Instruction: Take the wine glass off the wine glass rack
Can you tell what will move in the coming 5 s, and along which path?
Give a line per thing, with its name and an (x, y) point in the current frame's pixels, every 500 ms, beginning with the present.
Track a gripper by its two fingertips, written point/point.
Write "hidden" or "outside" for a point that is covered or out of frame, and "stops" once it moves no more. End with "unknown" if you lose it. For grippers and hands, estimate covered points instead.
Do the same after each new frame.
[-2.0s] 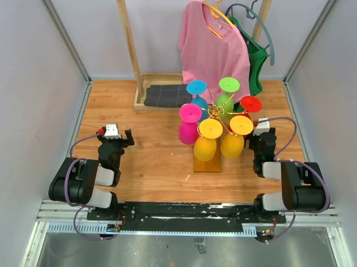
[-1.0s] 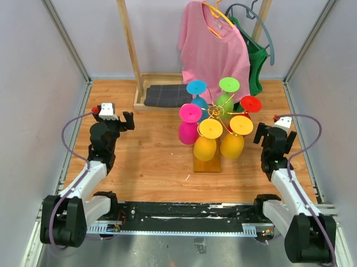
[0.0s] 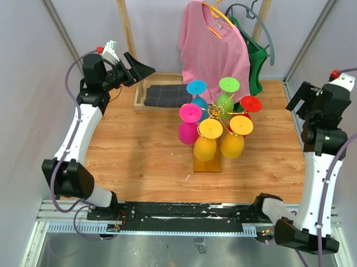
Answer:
robot's left gripper: (145, 75)/(154, 69) (173, 83)/(179, 75) (170, 102)/(174, 95) (173, 116)/(177, 110) (177, 118)/(180, 113) (183, 114)/(184, 111) (184, 114)/(184, 113) (183, 113)/(183, 113) (183, 114)/(183, 113) (180, 116)/(181, 114) (177, 119)/(180, 114)
robot's right gripper: (297, 100)/(321, 111) (282, 91)/(306, 99) (278, 97)/(302, 104) (277, 100)/(301, 107) (277, 101)/(301, 108) (277, 101)/(301, 108) (277, 102)/(302, 109) (278, 104)/(304, 111) (278, 106)/(304, 113) stops

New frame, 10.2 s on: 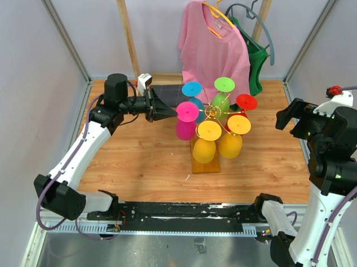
pink wine glass: (187, 121) (185, 120) (183, 120) (183, 117) (185, 115) (188, 116) (190, 118) (191, 120) (191, 123) (188, 127) (185, 130)
robot's left gripper: (177, 113)/(177, 113) (174, 111)/(174, 111) (172, 110)/(172, 110) (173, 109)/(173, 109) (174, 104)/(174, 104) (178, 107)/(178, 107) (180, 110)/(180, 110) (182, 113)/(182, 113) (182, 115)/(182, 115) (180, 118)/(180, 118) (177, 126)/(177, 126)

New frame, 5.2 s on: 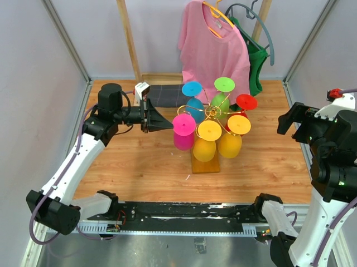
pink wine glass: (184, 132) (177, 126) (170, 119) (164, 113) (155, 100) (153, 87) (153, 82) (153, 81) (154, 78) (155, 75) (157, 72)
robot's left gripper: (173, 126)/(173, 126) (165, 125)/(165, 125) (157, 117)/(157, 117) (152, 110)/(152, 110) (140, 95)/(140, 95) (138, 86)/(138, 86) (137, 79)/(137, 79) (137, 79)/(137, 79) (136, 77)/(136, 77) (136, 84)/(136, 84) (140, 93)/(140, 93)
robot's right gripper: (281, 116)/(308, 123) (279, 113)/(306, 119) (276, 104)/(302, 110) (251, 89)/(276, 89) (210, 79)/(233, 74) (178, 80)/(199, 71) (170, 102)/(187, 83) (165, 85)/(185, 65) (164, 80)/(186, 67) (192, 61)/(208, 67) (178, 65)/(191, 75)

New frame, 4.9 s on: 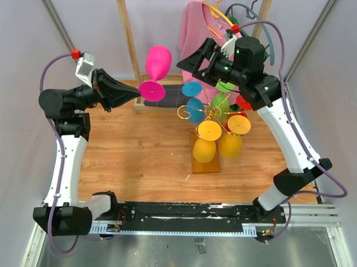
pink wine glass: (156, 72) (159, 74) (160, 76) (158, 75) (159, 76) (161, 79) (164, 81) (171, 82) (163, 92) (154, 110) (146, 129)
robot's left gripper: (140, 92)/(140, 92) (141, 96)/(141, 96) (142, 97)/(142, 97) (143, 98)/(143, 98) (144, 100)/(144, 100) (145, 101)/(145, 101) (142, 84)/(143, 104) (120, 66)/(126, 76) (109, 60)/(118, 60) (95, 62)/(106, 56) (93, 62)/(104, 55)
robot's right gripper: (179, 64)/(193, 74) (172, 61)/(182, 73) (166, 61)/(174, 73) (157, 60)/(164, 74) (154, 62)/(161, 76) (153, 63)/(158, 73) (157, 65)/(161, 75) (168, 65)/(176, 71) (151, 79)/(165, 74) (139, 123)/(153, 110) (136, 126)/(150, 113)

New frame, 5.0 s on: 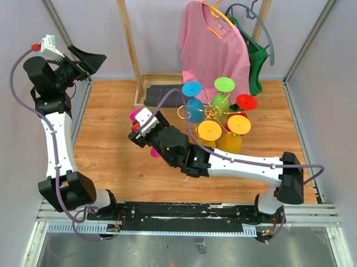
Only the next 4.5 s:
pink wine glass: (145, 131) (138, 139) (136, 144) (134, 147) (133, 148) (131, 149) (132, 150) (134, 151) (136, 150) (138, 150)
robot's left gripper: (92, 62)/(104, 55) (93, 64)/(104, 57) (93, 64)/(105, 58) (93, 66)/(106, 60) (95, 70)/(108, 65) (96, 71)/(108, 66) (97, 73)/(109, 68) (98, 75)/(111, 71) (99, 78)/(111, 73) (100, 81)/(112, 76)
robot's right gripper: (133, 127)/(147, 114) (125, 139)/(138, 127) (123, 144)/(136, 135) (121, 145)/(134, 137) (119, 147)/(132, 140) (119, 147)/(133, 140) (120, 148)/(136, 140) (122, 149)/(139, 139) (123, 147)/(141, 137) (125, 147)/(143, 138)

